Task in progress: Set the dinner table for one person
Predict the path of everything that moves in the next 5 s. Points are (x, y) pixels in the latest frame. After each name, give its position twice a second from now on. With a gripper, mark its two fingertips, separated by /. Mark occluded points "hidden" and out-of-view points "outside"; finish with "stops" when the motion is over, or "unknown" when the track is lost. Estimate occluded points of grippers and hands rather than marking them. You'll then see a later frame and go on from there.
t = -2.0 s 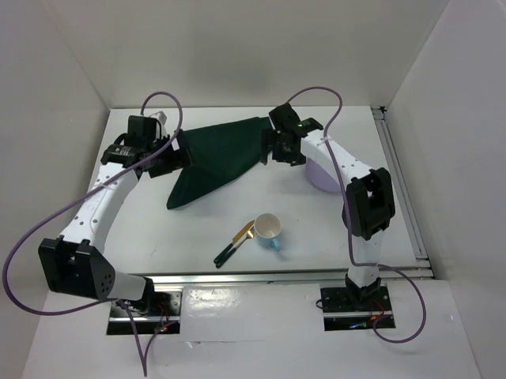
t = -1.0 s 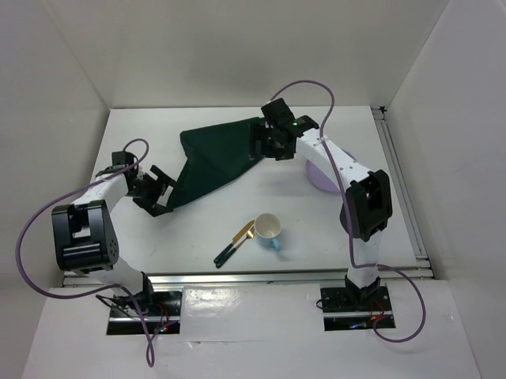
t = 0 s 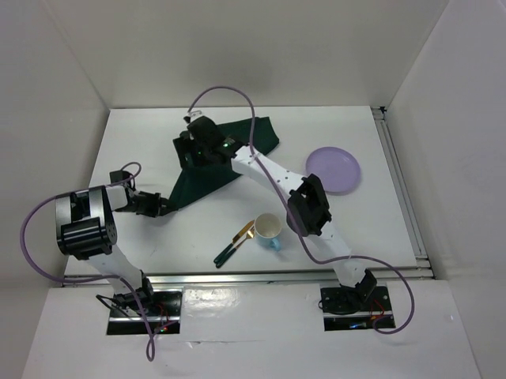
dark green cloth placemat: (220, 156) (220, 156) (222, 157) (227, 157) (223, 183) (226, 195) (226, 195) (234, 169) (229, 131) (238, 175) (234, 182)
robot's left gripper: (177, 208)/(177, 206) (176, 206)/(176, 206) (173, 198)/(173, 198) (182, 157)/(182, 157) (179, 191)/(179, 191) (176, 223)/(176, 223) (176, 224)/(176, 224) (171, 205)/(171, 205) (166, 117)/(166, 117) (179, 201)/(179, 201) (177, 194)/(177, 194)
robot's right gripper: (183, 165)/(206, 157) (185, 165)/(204, 159) (193, 162)/(193, 162) (224, 158)/(229, 159) (225, 173)/(242, 173) (187, 186)/(202, 180) (184, 203)/(199, 194) (205, 168)/(205, 168) (280, 100)/(281, 100) (287, 199)/(300, 207) (278, 187)/(296, 196)

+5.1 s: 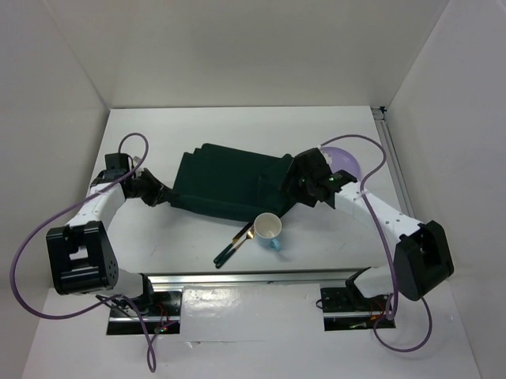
dark green cloth placemat: (233, 183) (234, 176) (244, 130) (239, 153) (236, 182) (236, 182) (236, 182) (236, 172) (236, 161) (239, 164) (240, 170)
robot's left gripper: (177, 194)/(177, 194) (177, 191)/(177, 191) (170, 103)/(170, 103) (178, 156)/(178, 156) (160, 186)/(174, 169) (155, 164)/(169, 151) (170, 183)/(185, 175) (180, 176)/(180, 176) (184, 162)/(184, 162) (184, 168)/(184, 168) (182, 173)/(182, 173)
robot's right gripper: (279, 189)/(297, 199) (281, 198)/(281, 198) (290, 91)/(290, 91) (292, 158)/(292, 158) (301, 174)/(317, 183) (300, 157)/(306, 160) (297, 191)/(309, 195) (296, 188)/(296, 188) (295, 168)/(295, 168) (300, 170)/(300, 170) (302, 180)/(302, 180)

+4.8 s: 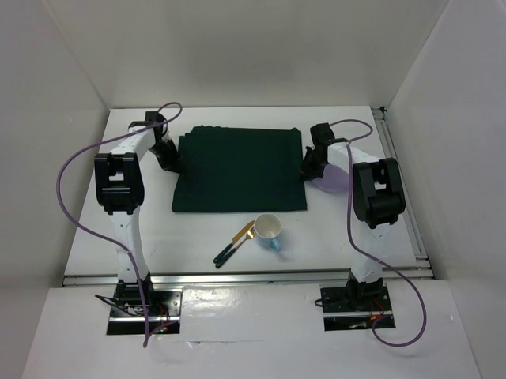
purple plate: (333, 170) (333, 170) (333, 170) (334, 168) (340, 155) (279, 129) (247, 155) (237, 165) stops
light blue mug: (268, 230) (268, 230) (268, 230) (268, 230) (268, 230) (268, 230) (268, 230) (268, 230) (268, 230) (268, 230) (275, 201)
robot's left gripper: (183, 173)/(183, 173) (175, 166)/(179, 164) (160, 166)/(176, 159) (176, 166)/(193, 160) (178, 160)/(194, 154) (172, 154)/(188, 147) (165, 156)/(181, 148) (166, 160)/(182, 152) (165, 160)/(182, 152) (168, 161)/(184, 154) (169, 163)/(185, 157)
robot's right gripper: (302, 179)/(302, 179) (293, 160)/(306, 166) (345, 158)/(361, 172) (341, 182)/(351, 195) (352, 184)/(352, 184) (293, 147)/(293, 147) (262, 177)/(262, 177) (255, 167)/(268, 173) (273, 165)/(295, 170) (271, 229)/(291, 230) (285, 222)/(285, 222)

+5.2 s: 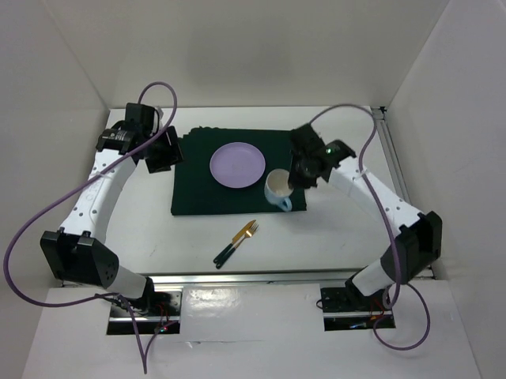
light blue mug: (278, 188) (286, 145) (285, 140) (283, 137) stops
gold fork with green handle: (237, 246) (237, 246) (237, 246) (237, 246) (237, 246) (237, 246) (237, 246) (237, 246) (239, 246) (237, 229) (217, 177)
robot's left gripper: (170, 168)/(187, 162) (170, 170)/(187, 165) (178, 181)/(195, 177) (191, 208)/(208, 208) (204, 224)/(220, 226) (221, 242)/(230, 245) (229, 251)/(234, 253) (227, 252)/(234, 255) (227, 254)/(232, 257) (242, 247)/(245, 249) (200, 177)/(204, 177)
robot's right gripper: (293, 187)/(293, 187) (301, 144)/(301, 144) (296, 141)/(297, 141) (289, 134)/(296, 138) (284, 124)/(302, 132) (320, 132)/(342, 142) (314, 178)/(336, 187) (316, 178)/(338, 187) (317, 178)/(339, 188) (321, 177)/(344, 186) (321, 176)/(343, 185)

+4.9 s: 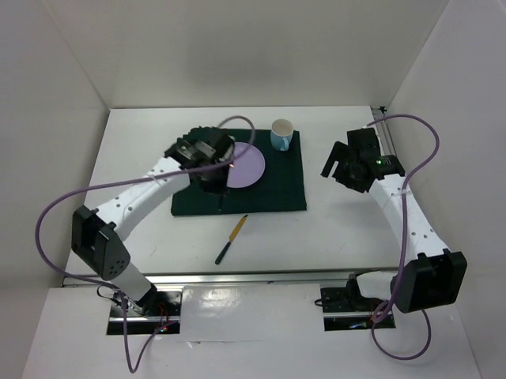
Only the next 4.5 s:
gold fork with green handle: (225, 182) (191, 162) (194, 169) stops
gold knife with green handle: (232, 238) (232, 238) (232, 238) (231, 238) (232, 233) (264, 189) (279, 171) (281, 175) stops
robot's left gripper: (221, 194)/(225, 194) (188, 171)/(191, 171) (192, 180)/(195, 180) (180, 169)/(202, 168) (167, 151)/(192, 148) (170, 151)/(194, 148) (173, 154)/(196, 151) (174, 154)/(196, 151) (175, 155)/(198, 152) (177, 150)/(200, 146)
robot's right gripper: (325, 175)/(347, 184) (275, 198)/(301, 204) (228, 237)/(251, 240) (216, 244)/(235, 247) (231, 250)/(233, 250) (265, 193)/(268, 193) (281, 180)/(284, 180) (281, 184)/(283, 184) (270, 183)/(289, 186) (318, 140)/(344, 151)

